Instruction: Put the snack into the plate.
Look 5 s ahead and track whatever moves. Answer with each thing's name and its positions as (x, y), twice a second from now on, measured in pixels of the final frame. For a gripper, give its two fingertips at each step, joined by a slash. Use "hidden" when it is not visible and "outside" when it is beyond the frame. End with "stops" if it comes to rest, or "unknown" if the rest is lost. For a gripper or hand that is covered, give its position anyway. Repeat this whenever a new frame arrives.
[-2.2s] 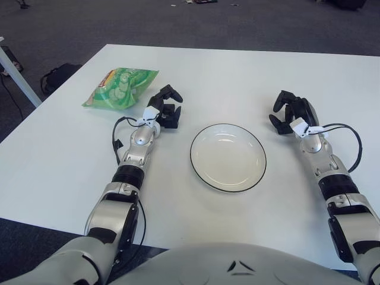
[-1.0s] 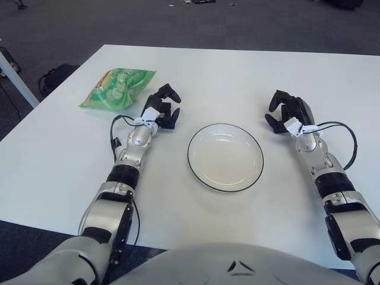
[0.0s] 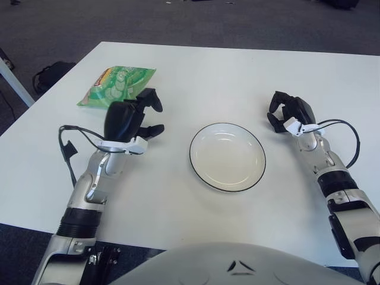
green bag of chips: (119, 87) (119, 87) (119, 87) (119, 87) (119, 87) (119, 87) (116, 88) (110, 90) (96, 95) (91, 94) (88, 90)
left gripper: (163, 127)/(161, 110) (149, 114)/(146, 89) (134, 102)/(131, 67) (122, 97)/(124, 52) (120, 101)/(131, 51) (129, 102)/(138, 56) (135, 106)/(140, 67) (137, 110)/(137, 76) (134, 113)/(126, 83) (126, 111)/(124, 84) (119, 106)/(126, 87)

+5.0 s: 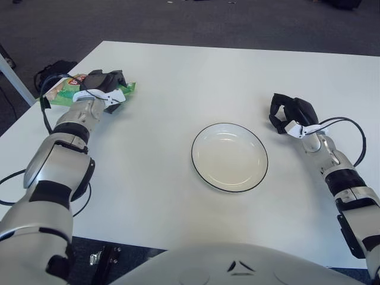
green bag of chips: (88, 90) (112, 70) (136, 50) (161, 61) (180, 71) (190, 75) (189, 75) (206, 103) (229, 141) (226, 136) (224, 141)
left gripper: (119, 106)/(126, 87) (138, 88)/(148, 69) (157, 70)/(170, 52) (174, 81)/(189, 67) (185, 93)/(203, 81) (190, 98)/(210, 87) (190, 98)/(209, 87) (207, 130)/(226, 122) (230, 177)/(250, 170) (228, 172)/(250, 155) (219, 174)/(257, 143)
right gripper: (270, 116)/(272, 115) (269, 115)/(271, 114) (268, 115)/(270, 114) (267, 115)/(269, 114) (266, 115)/(268, 114) (266, 115)/(268, 113) (265, 114)/(268, 113) (264, 114)/(267, 112) (262, 113)/(265, 111) (260, 112)/(263, 111) (260, 110)/(263, 109)

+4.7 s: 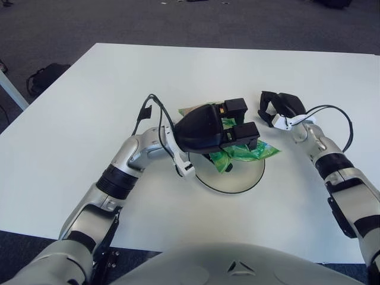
green bag of chips: (224, 134) (224, 145) (222, 145) (219, 143) (218, 144) (220, 150) (222, 155) stops
left gripper: (229, 170)/(252, 149) (211, 176)/(260, 138) (204, 173)/(264, 132) (197, 168)/(263, 124) (189, 162)/(257, 119) (181, 158)/(249, 117) (172, 153)/(241, 114) (157, 152)/(233, 119) (140, 129)/(206, 87) (139, 124)/(202, 79) (147, 113)/(197, 76)

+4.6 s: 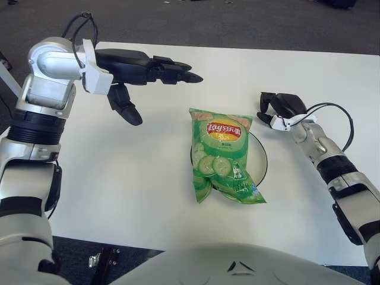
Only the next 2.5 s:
left gripper: (140, 124)/(202, 80) (149, 110)/(195, 75) (159, 96)/(188, 70) (164, 82)/(178, 68) (144, 86)/(146, 77) (151, 91)/(154, 87)

